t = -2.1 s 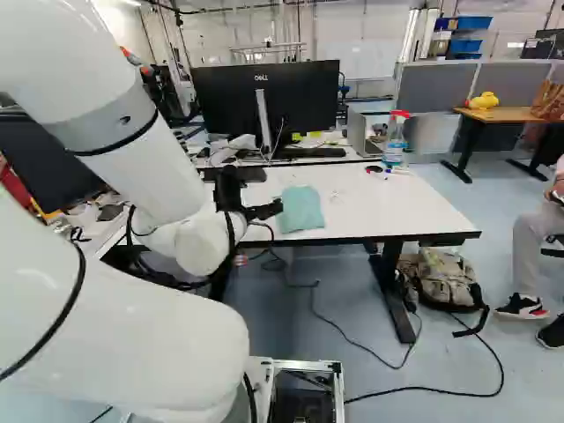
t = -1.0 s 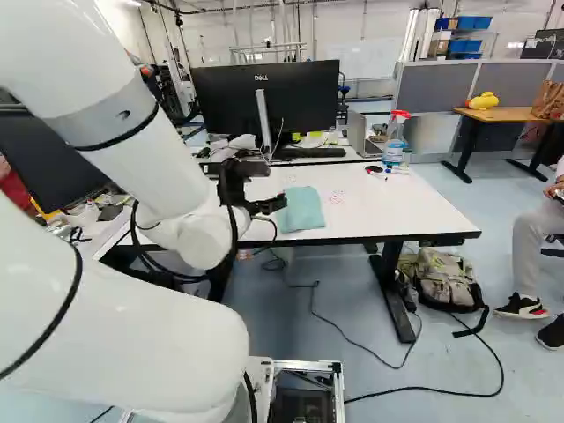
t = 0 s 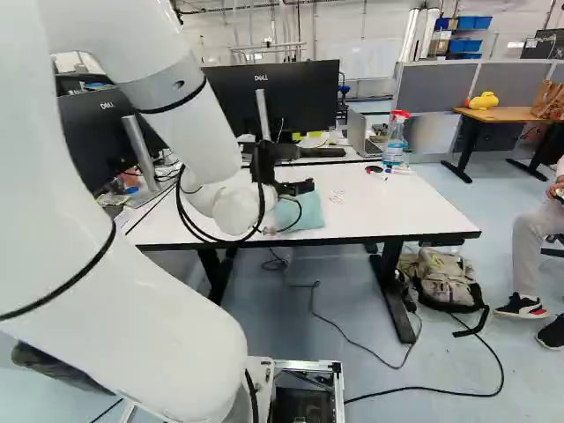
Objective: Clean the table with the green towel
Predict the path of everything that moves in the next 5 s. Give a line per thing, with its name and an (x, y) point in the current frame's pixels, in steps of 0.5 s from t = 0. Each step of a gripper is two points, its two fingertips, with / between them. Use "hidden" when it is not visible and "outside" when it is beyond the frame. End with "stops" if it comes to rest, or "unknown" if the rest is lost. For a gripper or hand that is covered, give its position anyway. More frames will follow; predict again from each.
green towel: (299, 209) (299, 209) (299, 209) (299, 209) (299, 209) (299, 209) (298, 208) (298, 207) (297, 206) (301, 199) (312, 193)
robot's right gripper: (275, 180)/(312, 183) (281, 178)/(317, 182) (282, 184)/(318, 188) (283, 191)/(318, 196) (283, 199)/(318, 206) (282, 209)/(316, 217) (288, 211)/(312, 217) (298, 213)/(303, 215) (298, 206)/(303, 207) (302, 194)/(307, 196) (315, 189)/(320, 190)

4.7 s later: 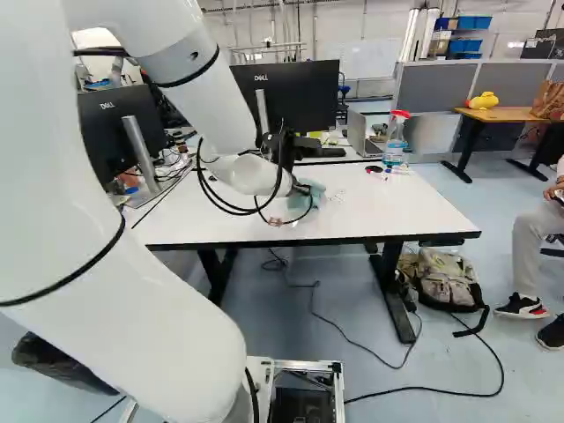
green towel: (305, 195) (316, 191) (328, 188) (335, 187) (334, 191) (333, 195) (332, 196) (332, 197) (331, 197) (339, 196) (346, 193)
robot's right gripper: (307, 192)/(312, 193) (320, 187)/(325, 189) (333, 184)/(338, 185) (338, 184)/(342, 185) (336, 189)/(341, 190) (334, 194)/(338, 196) (331, 200)/(336, 202) (331, 201)/(336, 203) (331, 204)/(336, 205) (343, 203)/(347, 205) (352, 198)/(357, 199)

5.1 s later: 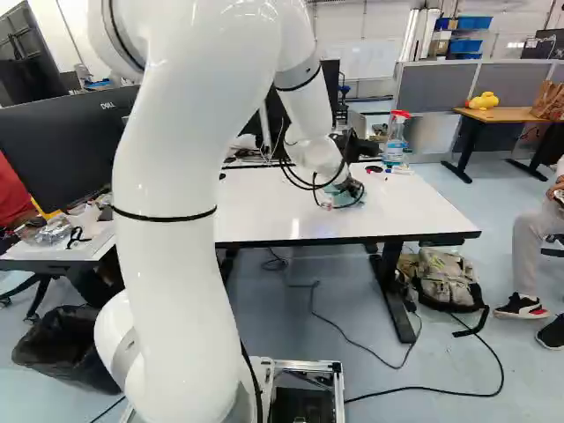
green towel: (347, 192) (349, 186) (343, 182) (338, 184) (333, 186) (331, 192) (338, 192) (344, 187) (346, 183) (341, 180) (337, 180)
robot's right gripper: (353, 196)/(358, 198) (357, 190)/(361, 191) (351, 185)/(355, 187) (340, 187)/(344, 188) (332, 192)/(336, 193) (333, 198)/(337, 200) (344, 197)/(349, 199) (353, 192)/(357, 193) (358, 186)/(363, 187) (354, 181)/(358, 182) (343, 182)/(347, 183)

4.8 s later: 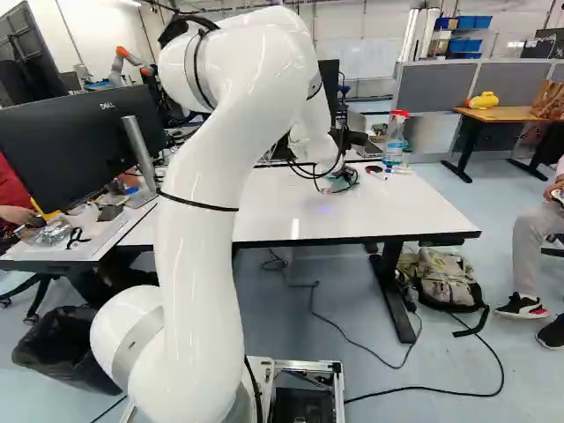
green towel: (338, 179) (334, 182) (330, 184) (327, 189) (323, 192) (311, 192) (301, 192) (298, 195) (303, 188) (314, 182) (327, 179)
robot's right gripper: (347, 181)/(351, 182) (338, 184)/(343, 186) (332, 190)/(336, 191) (327, 196)/(331, 198) (326, 196)/(330, 197) (314, 189)/(319, 190) (302, 192)/(306, 193) (298, 194)/(302, 195) (303, 187)/(308, 188) (316, 178)/(321, 179) (330, 176)/(334, 177)

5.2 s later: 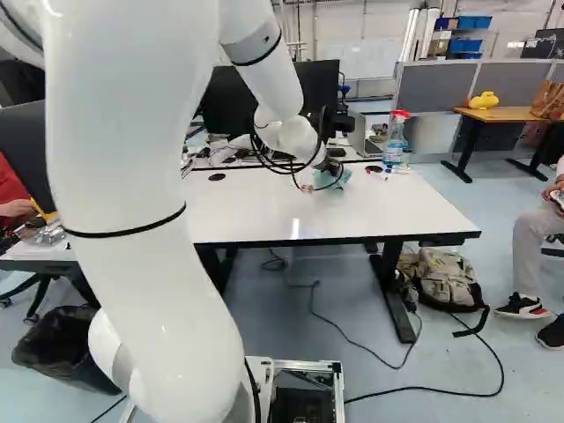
green towel: (331, 178) (333, 181) (333, 184) (333, 187) (333, 188) (334, 189) (338, 187) (345, 183) (341, 179) (336, 181) (331, 186)
robot's right gripper: (334, 175)/(339, 176) (335, 178)/(340, 180) (335, 187)/(339, 188) (335, 189)/(339, 190) (333, 192)/(338, 193) (334, 194)/(339, 195) (345, 191)/(350, 193) (355, 187)/(359, 188) (348, 183)/(352, 184) (338, 186)/(342, 187) (329, 191)/(334, 192)

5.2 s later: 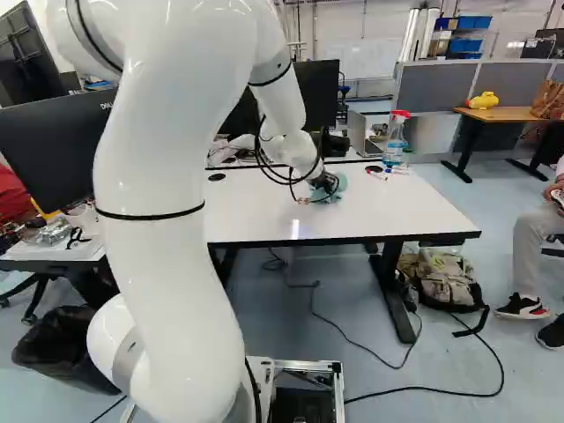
green towel: (329, 188) (333, 189) (337, 189) (338, 185) (339, 181) (339, 178) (334, 181) (330, 185) (328, 187) stops
robot's right gripper: (328, 194)/(332, 195) (333, 198)/(338, 199) (345, 195)/(349, 196) (353, 189)/(357, 191) (355, 184)/(359, 185) (347, 181)/(351, 182) (338, 184)/(342, 186) (332, 190)/(337, 191) (330, 195)/(334, 196) (330, 188)/(334, 189) (320, 187)/(325, 188)

